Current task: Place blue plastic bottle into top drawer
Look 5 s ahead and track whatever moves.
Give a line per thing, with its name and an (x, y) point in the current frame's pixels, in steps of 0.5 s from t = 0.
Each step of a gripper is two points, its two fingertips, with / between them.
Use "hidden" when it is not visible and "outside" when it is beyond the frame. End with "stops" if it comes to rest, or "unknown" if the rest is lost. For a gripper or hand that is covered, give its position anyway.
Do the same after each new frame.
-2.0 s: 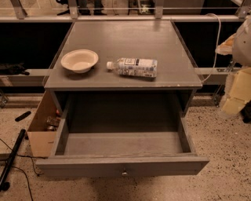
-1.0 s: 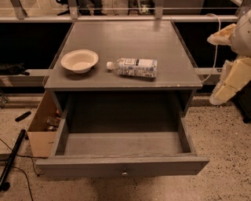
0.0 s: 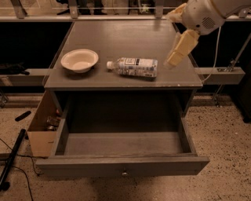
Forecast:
clear plastic bottle with blue label: (133, 68) (133, 68) (133, 68) (133, 68) (133, 68) (133, 67) (133, 67) (133, 67) (133, 67) (144, 65) (160, 64)
robot gripper: (167, 66)/(166, 16) (151, 65)/(153, 22) (140, 69)/(144, 30) (142, 73)/(146, 36) (144, 77)/(148, 42) (145, 78)/(148, 49) (144, 73)/(144, 58) (143, 72)/(144, 59) (143, 72)/(144, 59) (155, 71)/(156, 57) (172, 73)/(174, 57)

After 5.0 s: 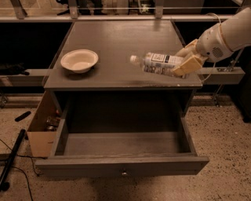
clear plastic bottle with blue label: (160, 64) (169, 77) (170, 87) (155, 98) (144, 115) (135, 126) (127, 129) (124, 132) (123, 130) stops
robot gripper: (172, 73)/(174, 57) (180, 86)/(183, 69) (181, 97)/(186, 80) (165, 108)/(170, 91) (153, 123)/(157, 108) (143, 134)/(148, 119) (135, 138)/(139, 124) (130, 139)/(135, 126) (129, 137)/(134, 125) stops

